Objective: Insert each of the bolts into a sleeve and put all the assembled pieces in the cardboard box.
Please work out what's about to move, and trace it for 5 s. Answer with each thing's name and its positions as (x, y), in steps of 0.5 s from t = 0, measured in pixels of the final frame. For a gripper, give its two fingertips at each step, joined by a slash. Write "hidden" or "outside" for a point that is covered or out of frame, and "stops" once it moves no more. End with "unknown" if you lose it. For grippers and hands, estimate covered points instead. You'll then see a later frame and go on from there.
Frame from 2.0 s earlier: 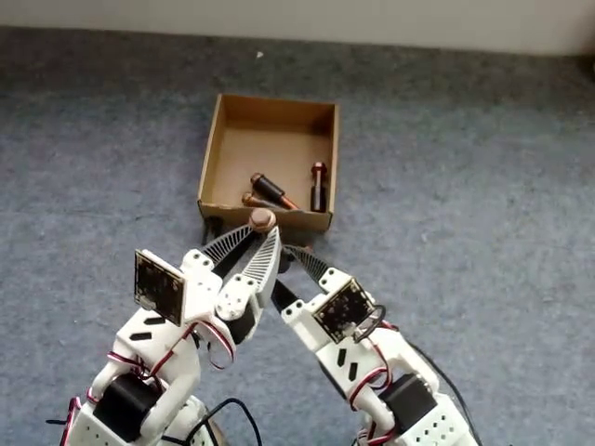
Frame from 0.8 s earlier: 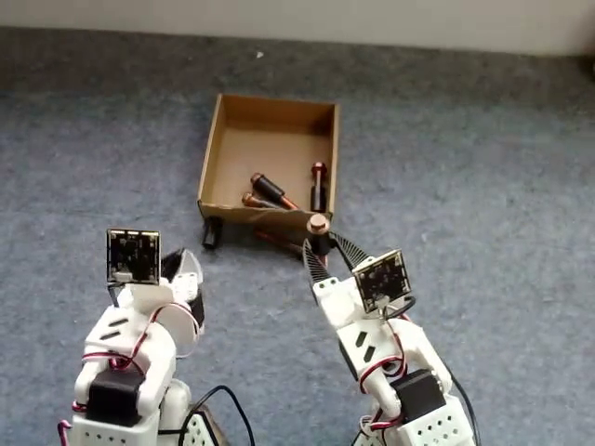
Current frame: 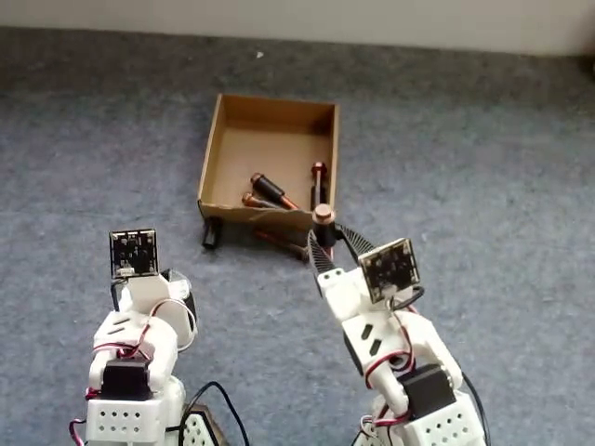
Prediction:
copper bolt: (325, 232) (303, 177) (295, 185) hidden hidden (303, 186) stops
black sleeve: (325, 232) (303, 177) (294, 183) hidden hidden (303, 182) stops
left gripper: (168, 269)/(175, 270) (168, 269)/(175, 270) (168, 269)/(175, 270) (151, 266)/(158, 266) (135, 263)/(143, 263) (128, 260)/(136, 260) stops
right gripper: (311, 230)/(336, 225) (289, 180)/(313, 173) (281, 187)/(305, 181) (281, 190)/(308, 183) (264, 198)/(293, 191) (227, 213)/(255, 208) (200, 222)/(230, 222) (197, 229)/(227, 230) (204, 234)/(231, 236) (205, 233)/(226, 235) (204, 232)/(223, 232)

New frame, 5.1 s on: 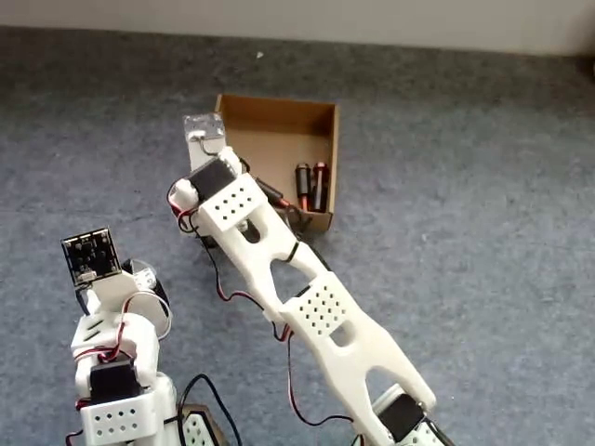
left gripper: (128, 260)/(136, 260) (128, 260)/(136, 260) (128, 260)/(136, 260) (136, 258)/(143, 258) (155, 252)/(162, 254) (175, 246)/(180, 250) (208, 255)/(214, 267) (246, 249)/(245, 276) (278, 236)/(274, 262) (288, 235)/(282, 260) (294, 238)/(289, 258)
right gripper: (204, 231)/(222, 231) (212, 202)/(232, 202) (282, 215)/(301, 217) (335, 226)/(354, 230) (365, 232)/(382, 240) (395, 238)/(411, 249) (401, 240)/(416, 251) (405, 238)/(421, 249) (428, 240)/(443, 252) stops

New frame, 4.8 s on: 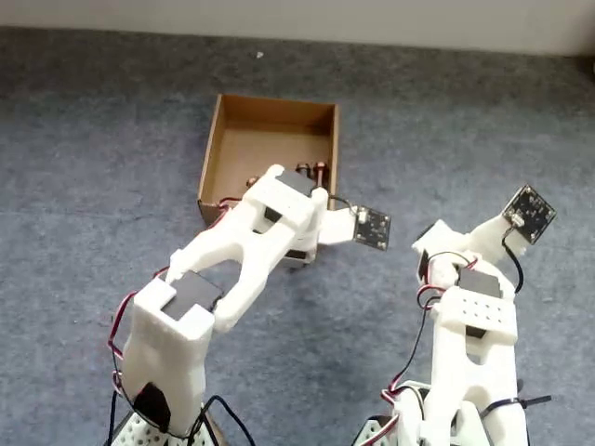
copper bolt: hidden hidden hidden hidden hidden (261, 256) (260, 237) (260, 234) (262, 235) stops
black sleeve: hidden hidden hidden hidden (429, 232) (402, 230) (346, 238) (302, 253) (273, 263) (272, 259) (271, 251)
left gripper: (294, 235)/(287, 259) (295, 243)/(291, 255) (288, 233)/(288, 245) (267, 238)/(271, 249) (254, 252)/(264, 261) (256, 242)/(276, 253) (248, 221)/(272, 232) (246, 216)/(271, 227) (248, 216)/(273, 227) stops
right gripper: (431, 240)/(447, 252) (433, 236)/(449, 248) (431, 237)/(447, 249) (429, 234)/(446, 245) (415, 224)/(437, 230) (387, 222)/(409, 224) (330, 232)/(356, 230) (287, 250)/(311, 240) (258, 264)/(278, 245) (259, 261)/(278, 242) (260, 252)/(279, 234)

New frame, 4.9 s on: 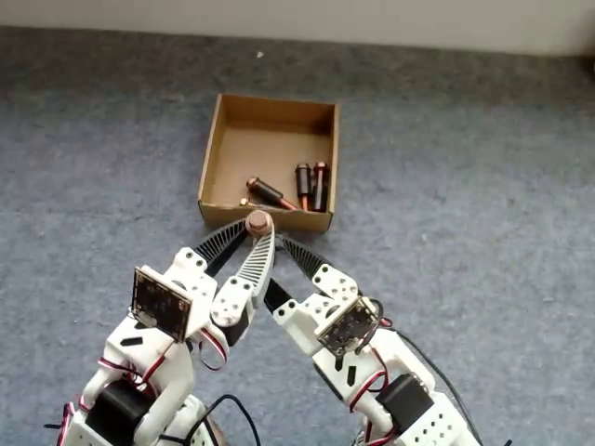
copper bolt: (264, 238) (270, 236) (275, 234) (298, 227) (321, 219) (342, 211) (347, 210) (347, 209) (349, 159) (312, 150) (287, 179)
black sleeve: (271, 252) (274, 245) (278, 239) (299, 230) (321, 222) (342, 214) (346, 213) (346, 212) (348, 161) (311, 148) (289, 181)
left gripper: (249, 220)/(273, 230) (251, 220)/(276, 232) (253, 220)/(279, 235) (249, 224)/(277, 236) (222, 232)/(245, 239) (189, 242)/(205, 243) (181, 261)/(192, 263) (175, 299)/(182, 300) stops
right gripper: (259, 254)/(278, 235) (264, 246)/(284, 228) (270, 238)/(290, 222) (285, 227)/(312, 210) (307, 216)/(336, 206) (330, 206)/(359, 204) (335, 204)/(363, 203) (335, 203)/(363, 202) (335, 150)/(366, 151) (294, 141)/(321, 139) (286, 162)/(312, 161)

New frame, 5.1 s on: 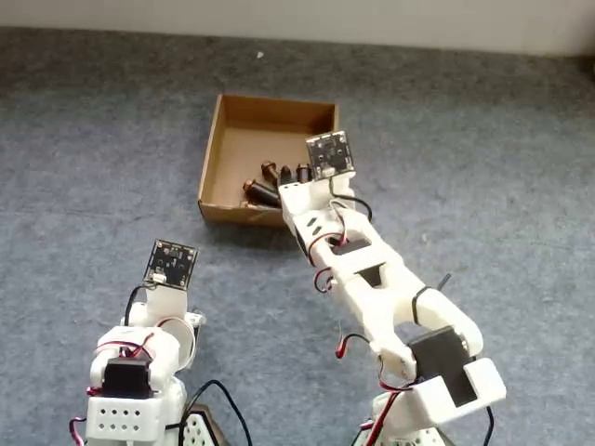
right gripper: (284, 166)/(311, 165) (293, 180)/(310, 172) (321, 210)/(333, 204) (350, 245)/(361, 243) (367, 282)/(378, 283) (373, 306)/(383, 308) (375, 313)/(384, 314) stops

